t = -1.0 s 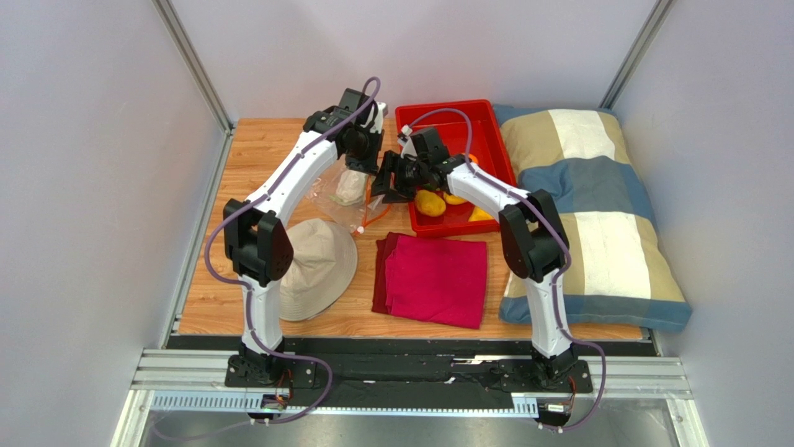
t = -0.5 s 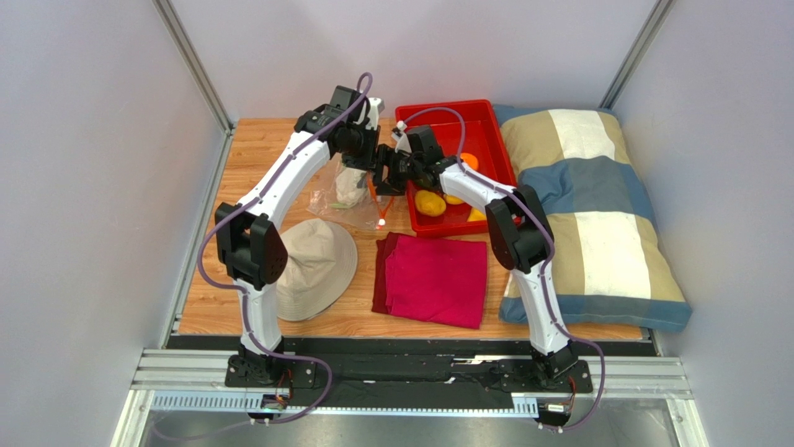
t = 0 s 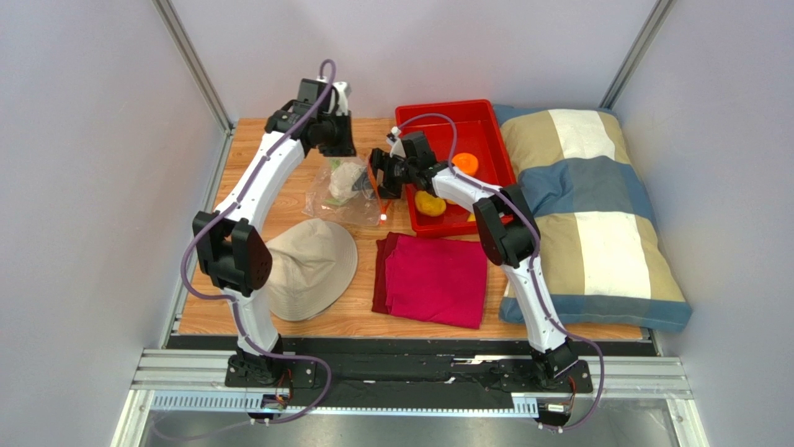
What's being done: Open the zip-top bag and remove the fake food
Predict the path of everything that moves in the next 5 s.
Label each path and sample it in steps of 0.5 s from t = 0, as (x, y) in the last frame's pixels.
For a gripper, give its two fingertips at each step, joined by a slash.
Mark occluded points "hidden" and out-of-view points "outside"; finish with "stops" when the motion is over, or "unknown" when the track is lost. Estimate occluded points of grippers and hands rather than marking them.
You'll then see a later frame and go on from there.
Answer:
clear zip-top bag: (346, 192) (341, 188) (347, 186) (356, 185) (352, 182) (351, 180) (369, 175) (371, 176) (367, 174) (361, 163) (354, 159)
white toy cauliflower: (346, 180) (341, 182) (342, 185) (345, 187) (346, 183) (364, 175) (426, 144) (448, 150) (453, 159) (454, 158) (460, 153)
toy orange: (464, 164) (464, 164) (464, 164) (464, 164) (464, 164) (464, 164) (464, 164) (469, 167) (477, 173) (488, 179) (488, 180)
robot's left gripper: (352, 154)/(355, 154) (340, 164)/(340, 164) (346, 170)/(346, 170) (331, 171)/(352, 167) (308, 195)/(332, 183) (305, 189)/(305, 189) (280, 174)/(291, 167) (313, 178)/(325, 173) (361, 191)/(368, 188) (333, 170)/(341, 166) (385, 215)/(401, 219)
robot's right gripper: (354, 188)/(370, 196) (350, 179)/(366, 187) (346, 174)/(362, 185) (351, 180)/(353, 181) (350, 176)/(353, 180) (363, 174)/(368, 178) (431, 139)/(437, 143) (451, 139)/(457, 144) (457, 158)/(463, 163) (459, 154)/(465, 159) (459, 142)/(484, 156)

